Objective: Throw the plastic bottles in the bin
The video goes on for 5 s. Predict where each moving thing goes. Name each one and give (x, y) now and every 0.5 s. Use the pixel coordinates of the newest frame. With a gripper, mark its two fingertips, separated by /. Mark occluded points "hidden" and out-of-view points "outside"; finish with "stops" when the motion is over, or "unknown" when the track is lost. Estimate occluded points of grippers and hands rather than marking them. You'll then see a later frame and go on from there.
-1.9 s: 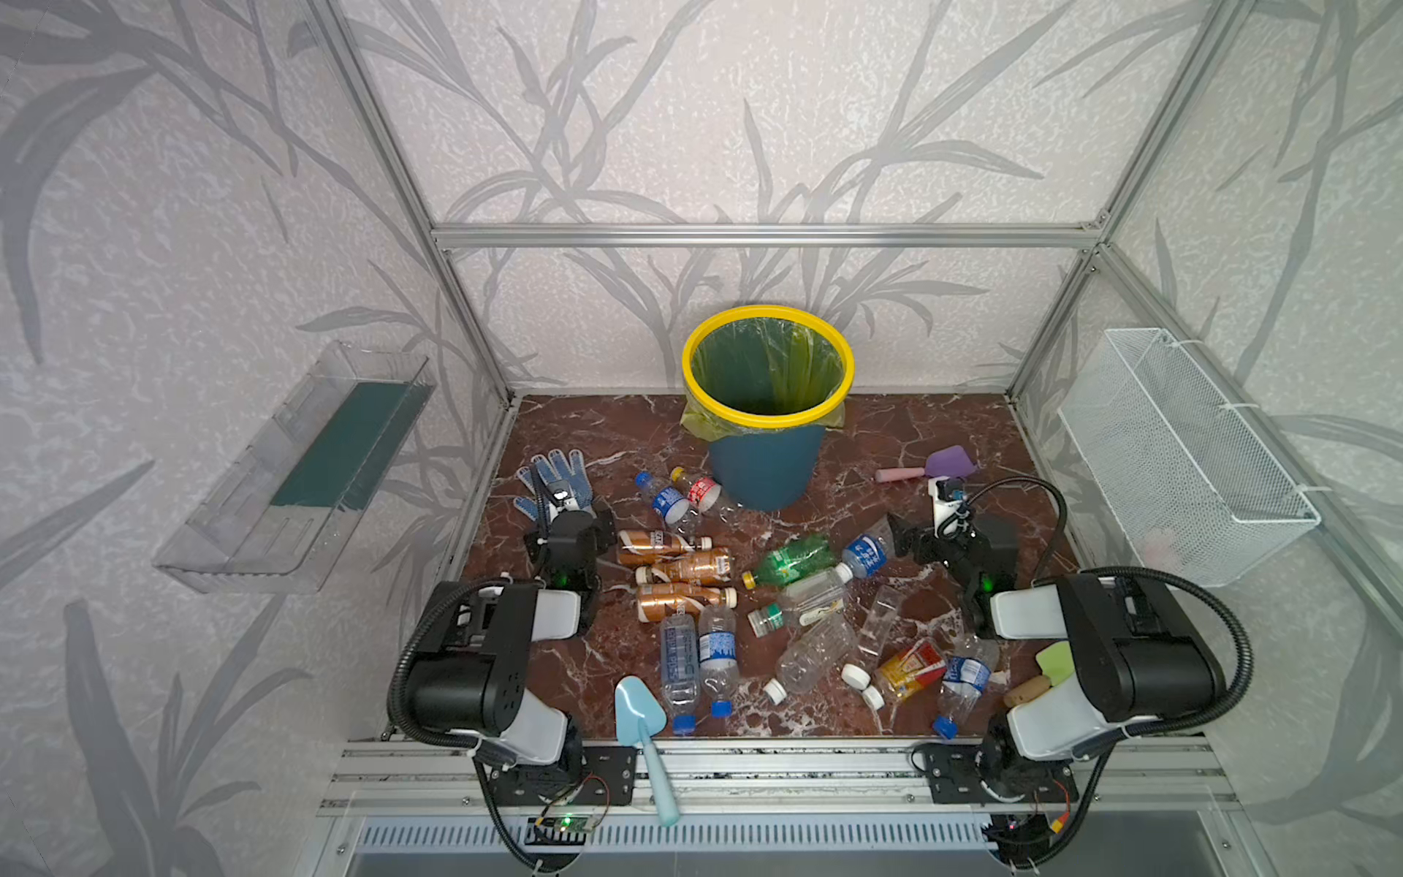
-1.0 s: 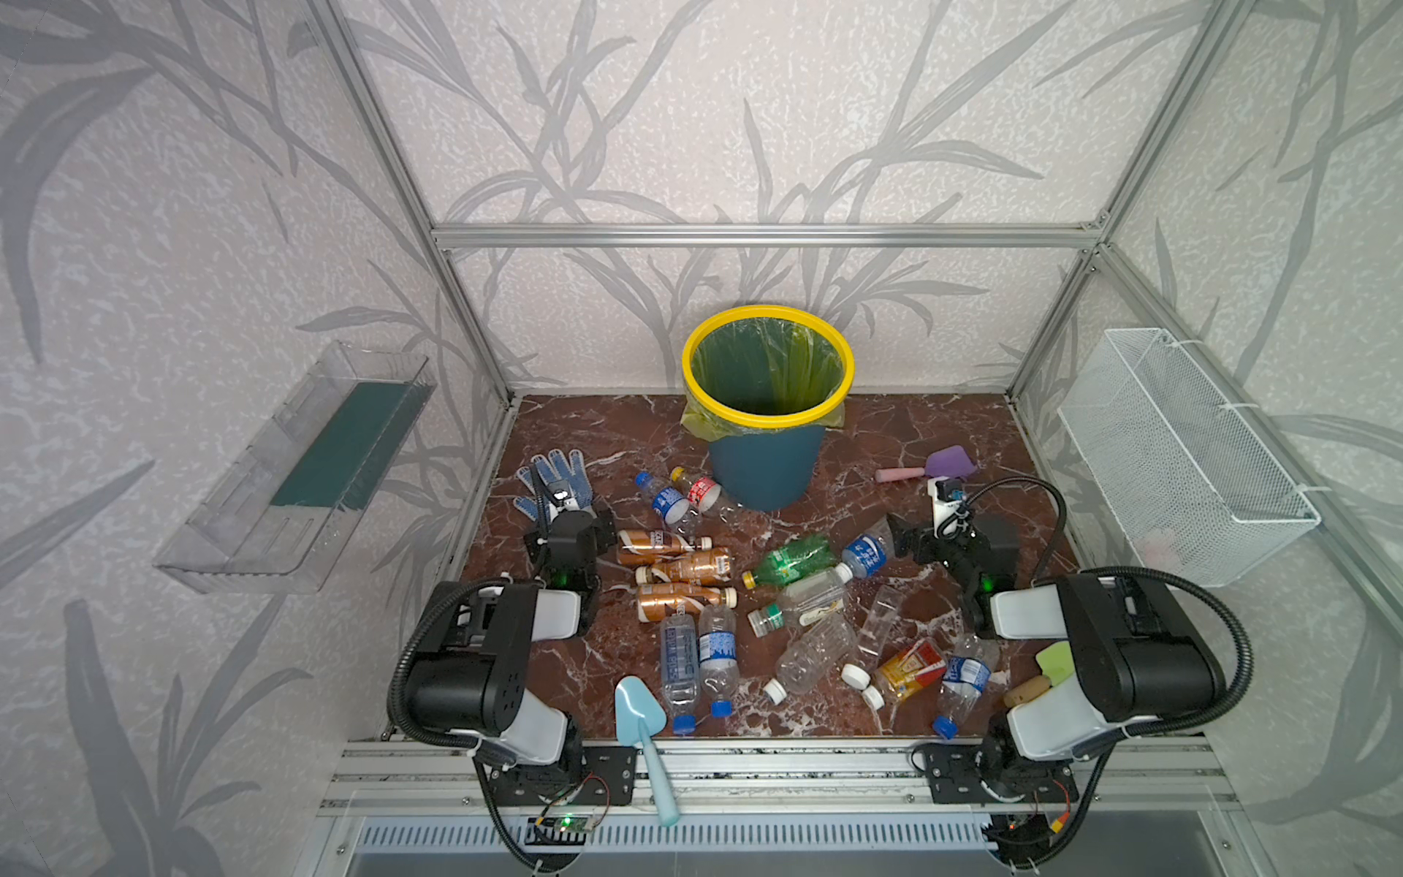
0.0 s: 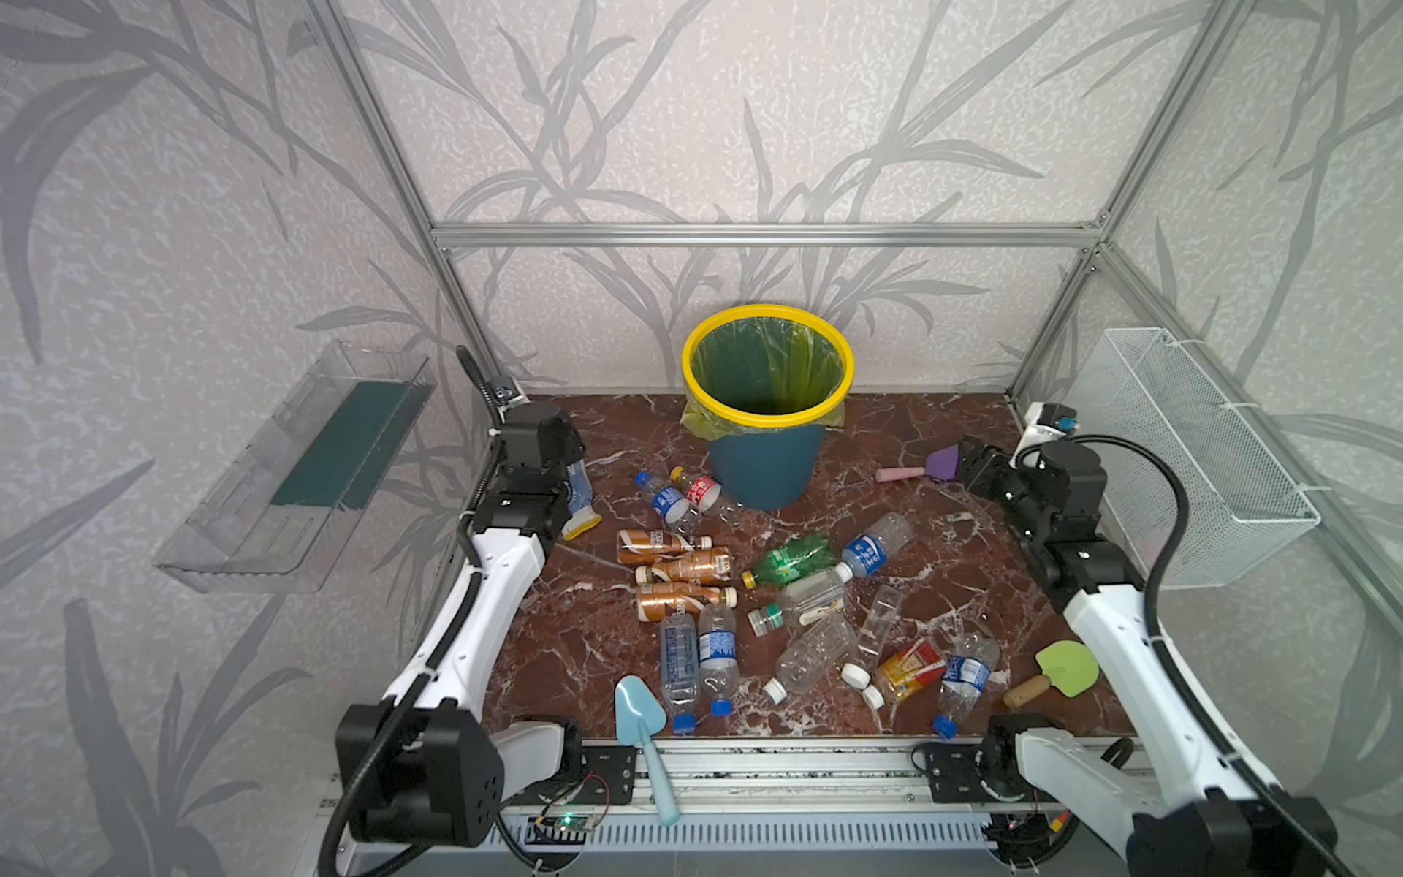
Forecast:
blue-label water bottle with blue cap: (965, 680) (965, 680) (965, 680) (965, 680) (959, 676) (957, 646) (954, 615) (954, 630) (954, 640) (955, 649) (954, 635)
robot's left gripper: (518, 435)/(558, 418) (593, 560)/(630, 546) (595, 588)/(633, 573) stops
robot's right gripper: (959, 440)/(994, 454) (943, 597)/(986, 616) (971, 636)/(1020, 661) (954, 638)/(1001, 665) (955, 650)/(981, 665) (961, 630)/(979, 641) (967, 589)/(982, 598) (960, 604)/(974, 611) (943, 613)/(980, 629) (937, 628)/(980, 645) (945, 616)/(977, 630)

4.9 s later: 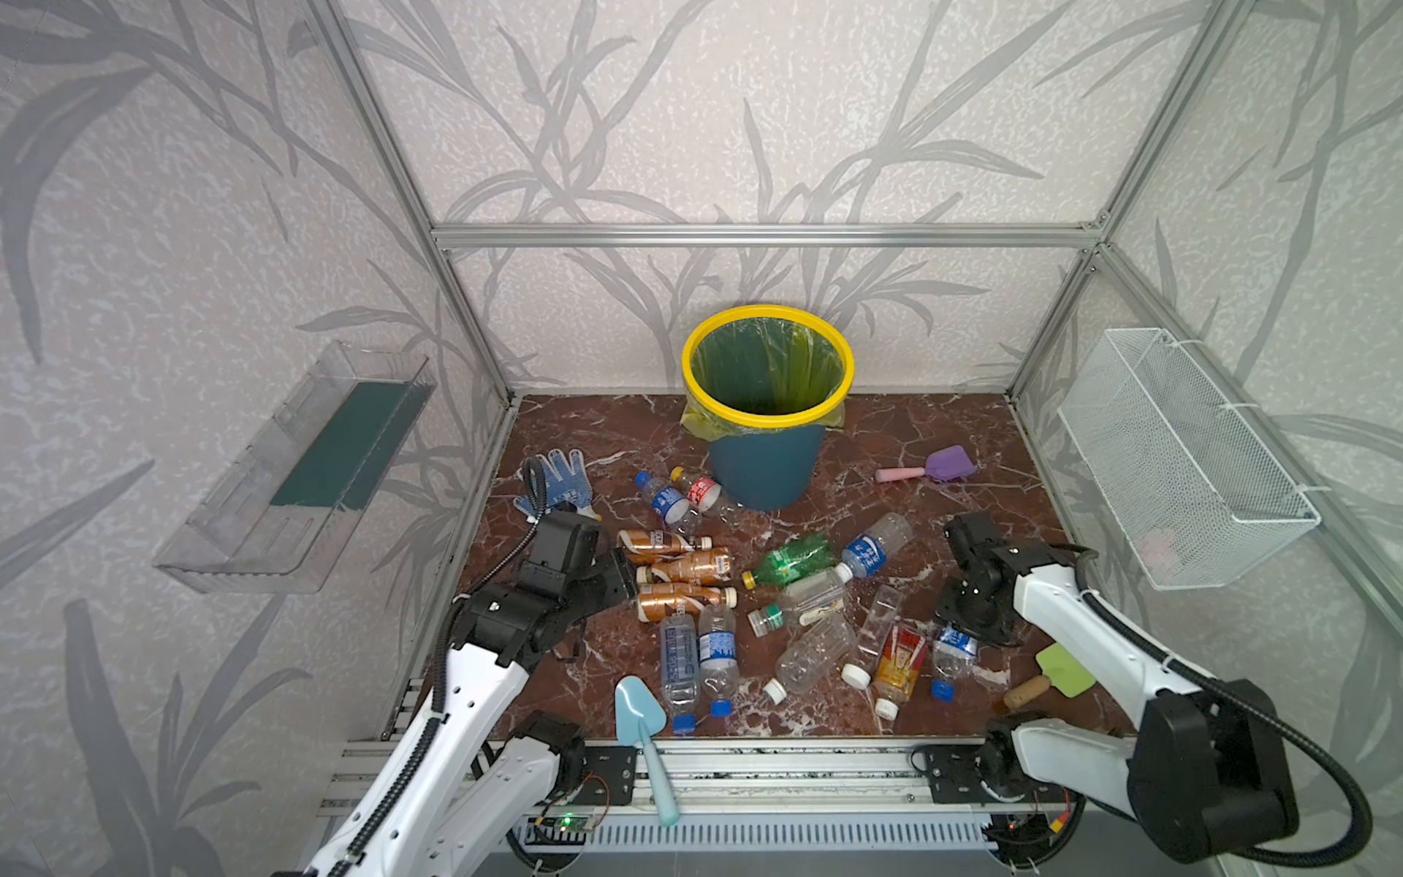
blue-label water bottle with blue cap: (956, 647) (938, 558) (825, 448) hidden hidden hidden hidden hidden hidden hidden hidden
clear bottle with blue cap: (680, 669) (680, 669) (680, 669) (680, 669) (680, 669) (680, 669) (680, 669) (680, 669) (679, 669) (677, 662) (725, 478)
robot's left gripper: (596, 583)/(635, 568) (596, 583)/(635, 568) (599, 566)/(637, 550) (593, 575)/(632, 559) (595, 594)/(632, 577) (623, 619)/(661, 604) (644, 647)/(688, 634) (652, 655)/(696, 644) (661, 658)/(696, 651) (658, 656)/(687, 649) (699, 484)/(733, 476)
robot's right gripper: (943, 620)/(976, 635) (937, 535)/(966, 550) (827, 243)/(871, 274) (917, 349)/(965, 372) (872, 535)/(920, 549) (887, 588)/(937, 605) stops

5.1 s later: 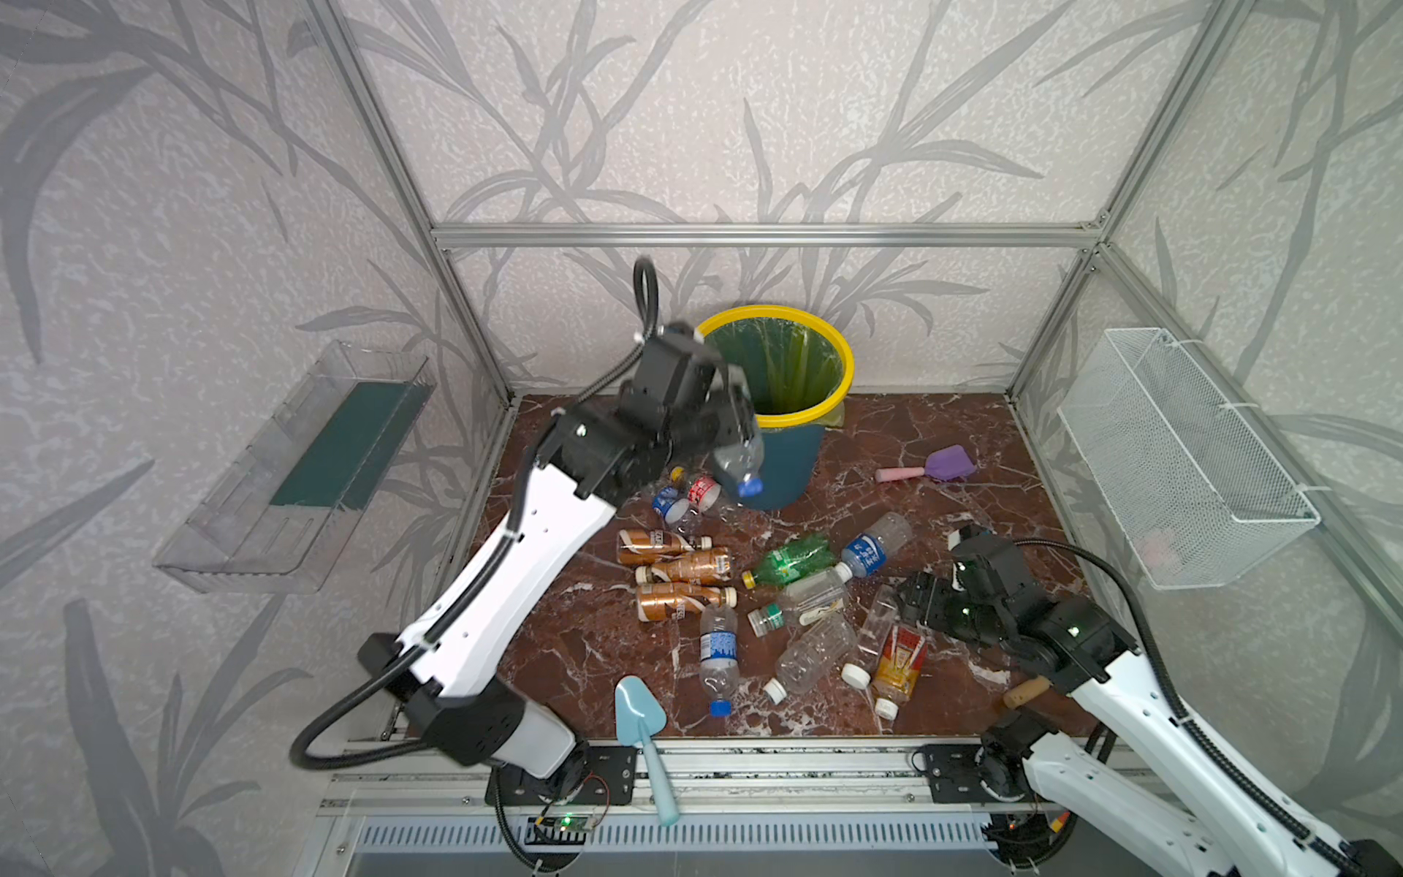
clear bottle with blue cap: (737, 434) (782, 393) hidden hidden hidden hidden hidden hidden hidden hidden hidden
yellow and red label bottle: (899, 667) (899, 667) (899, 667) (899, 667) (899, 667) (899, 667) (905, 674) (913, 677) (874, 602) (811, 489) hidden
robot's left gripper: (713, 415)/(754, 405) (648, 308)/(711, 287) (618, 480)/(675, 464) (615, 563)/(667, 544) (621, 578)/(671, 557) (624, 584)/(672, 562) (624, 585)/(672, 562) (624, 584)/(671, 562) (624, 585)/(672, 562) (623, 579)/(671, 556) (617, 576)/(665, 554)
robot's right gripper: (895, 594)/(942, 612) (913, 605)/(965, 625) (910, 618)/(961, 639) (910, 647)/(955, 670) (897, 646)/(938, 671) (890, 648)/(929, 674) (888, 654)/(926, 681) (895, 655)/(927, 677) (909, 634)/(942, 654) (831, 346)/(868, 367) (854, 392)/(897, 414)

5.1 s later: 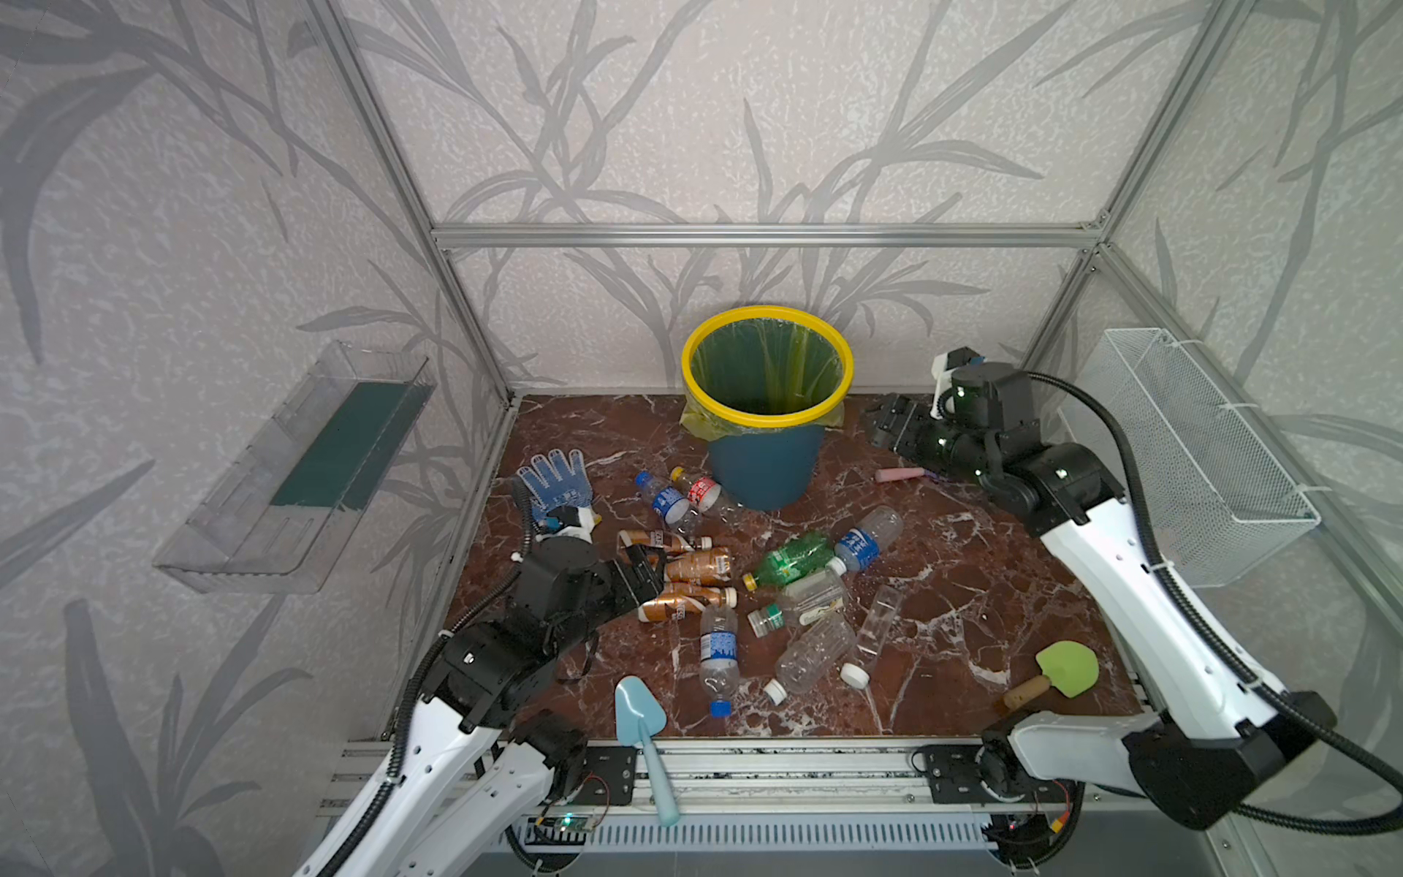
blue-label water bottle with blue cap: (719, 656) (719, 656) (719, 656) (719, 656) (718, 656) (715, 656) (709, 654) (732, 547) (783, 356) (758, 410) (756, 410)
robot's left gripper: (617, 577)/(665, 554) (618, 591)/(665, 568) (637, 616)/(681, 593) (670, 635)/(717, 619) (685, 648)/(732, 635) (690, 659)/(735, 649) (696, 661)/(726, 657) (704, 611)/(731, 608) (708, 284)/(771, 271) (682, 427)/(737, 420) (653, 553)/(698, 542)
robot's right gripper: (861, 413)/(903, 434) (879, 539)/(919, 558) (884, 584)/(922, 604) (883, 594)/(920, 615) (884, 594)/(920, 615) (883, 597)/(919, 617) (884, 599)/(918, 618) (883, 598)/(917, 617) (891, 594)/(926, 613) (894, 598)/(930, 618) (891, 621)/(928, 641)

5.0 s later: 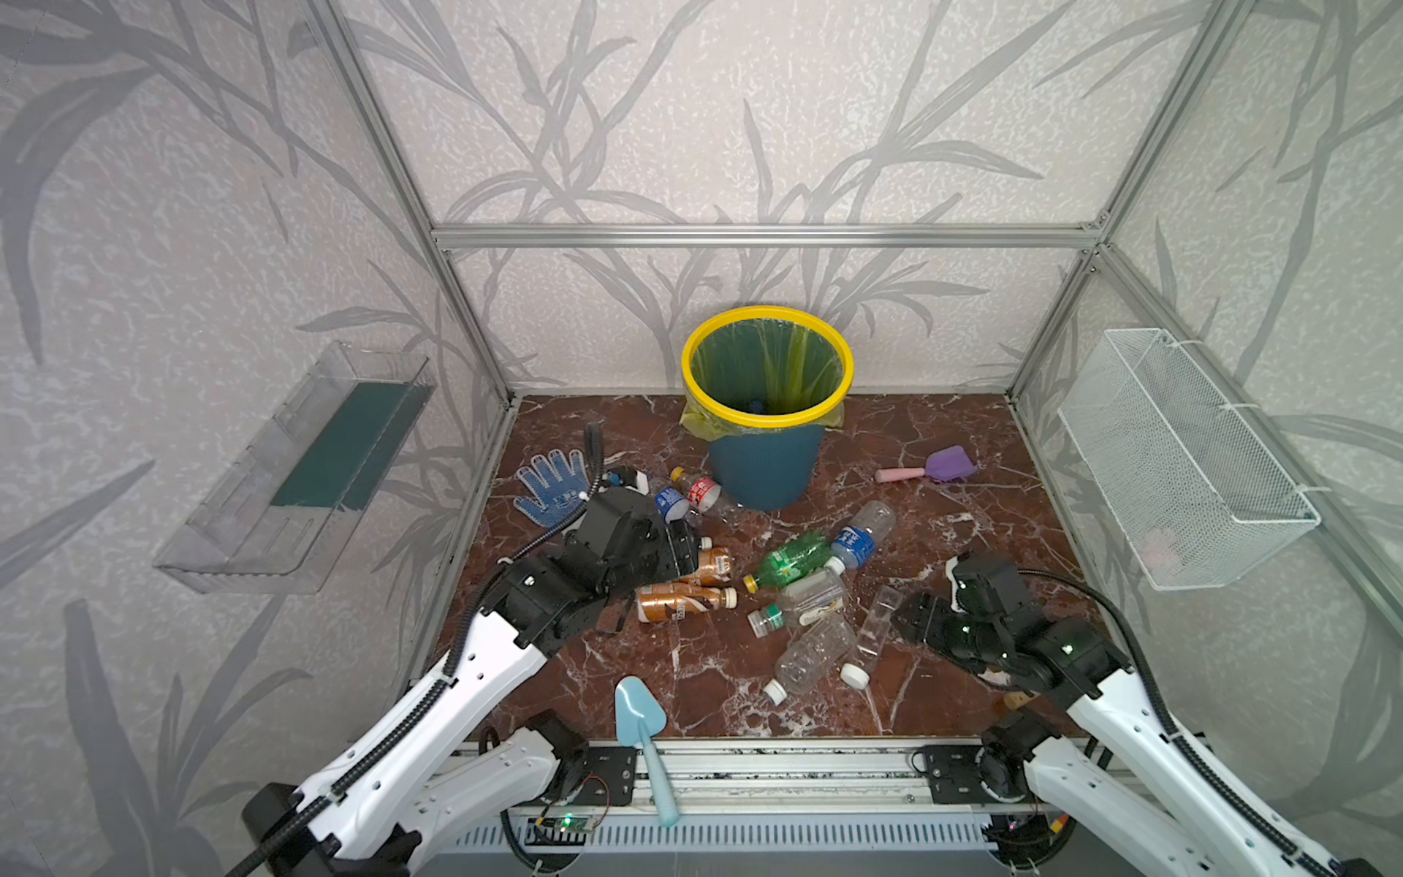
square clear bottle with white cap: (875, 634) (875, 634) (875, 634) (873, 634) (878, 638) (885, 612) (884, 554) (802, 334) (767, 411) stops
robot's left gripper: (653, 547)/(699, 536) (653, 594)/(696, 580) (655, 600)/(697, 585) (655, 603)/(696, 587) (655, 603)/(697, 588) (654, 604)/(695, 588) (654, 605)/(696, 589) (649, 592)/(691, 576) (643, 594)/(685, 577) (650, 600)/(692, 585) (708, 632)/(751, 634)
robot's right gripper: (891, 619)/(928, 640) (883, 631)/(922, 653) (865, 613)/(907, 634) (856, 613)/(898, 626) (863, 622)/(899, 632) (881, 639)/(903, 645) (876, 563)/(896, 569) (837, 259)/(875, 280) (866, 431)/(904, 443) (867, 589)/(900, 602) (866, 605)/(897, 620)

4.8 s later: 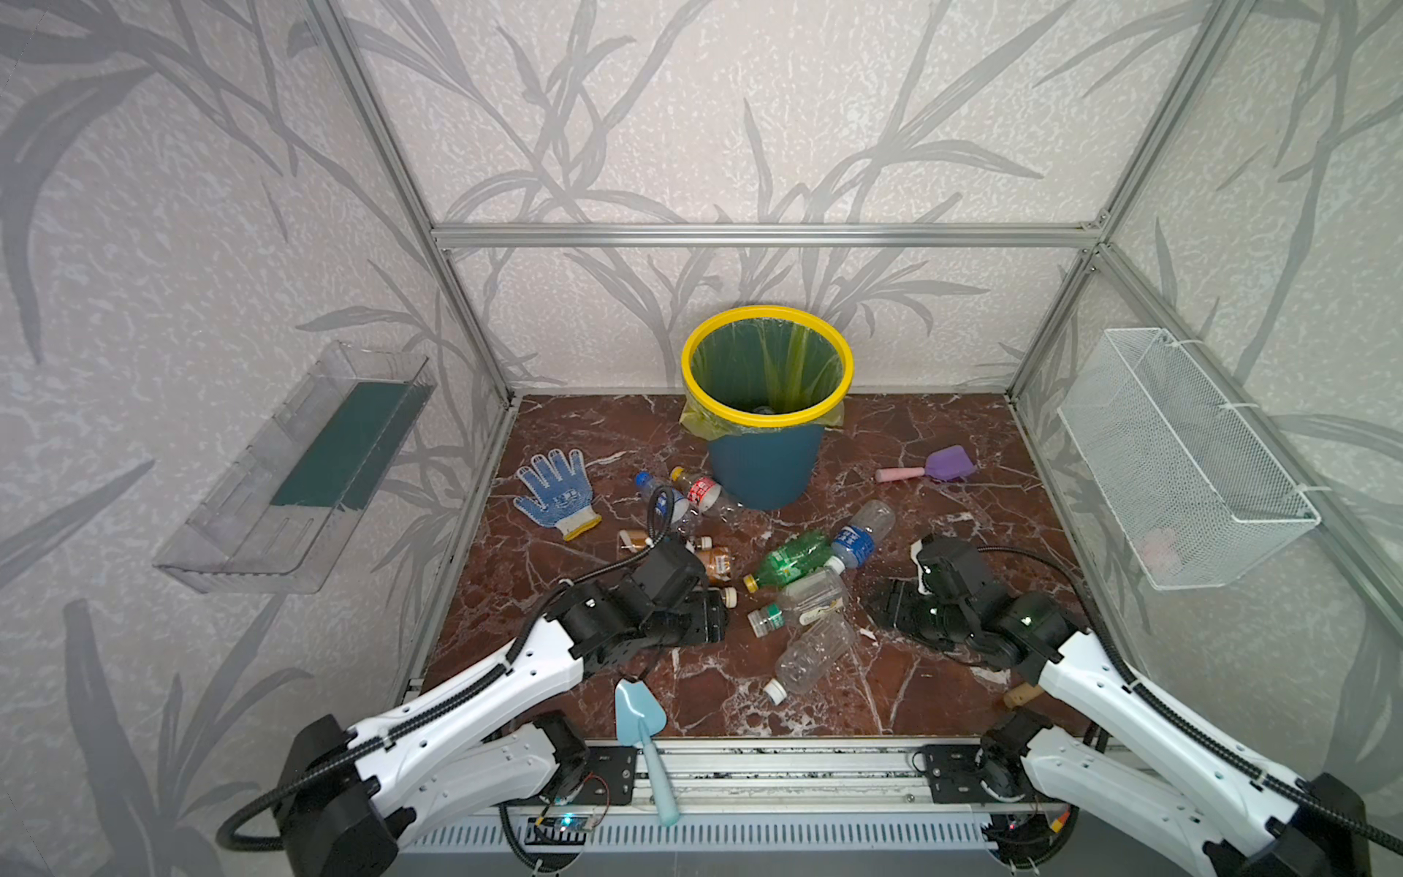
round clear bottle with white cap: (811, 658) (811, 658) (811, 658) (811, 658) (804, 653) (767, 497) (723, 368) (548, 570) hidden hidden hidden
brown coffee bottle: (660, 546) (660, 546) (660, 546) (660, 546) (660, 546) (660, 546) (660, 546) (625, 533) (621, 547) stops
robot's left gripper: (686, 621)/(728, 616) (757, 640)/(801, 654) (784, 645)/(832, 672) (784, 649)/(825, 676) (786, 649)/(818, 670) (752, 599)/(786, 615) (694, 285)/(756, 274) (649, 379)/(715, 371) (598, 469)/(658, 450) (594, 494)/(650, 470) (567, 533)/(615, 492)
robot's right gripper: (864, 606)/(896, 621) (889, 592)/(918, 610) (898, 599)/(927, 618) (898, 605)/(927, 624) (896, 605)/(924, 624) (890, 601)/(918, 619) (891, 589)/(918, 607) (893, 592)/(921, 611) (882, 601)/(911, 620) (873, 602)/(903, 620) (869, 606)/(899, 624)

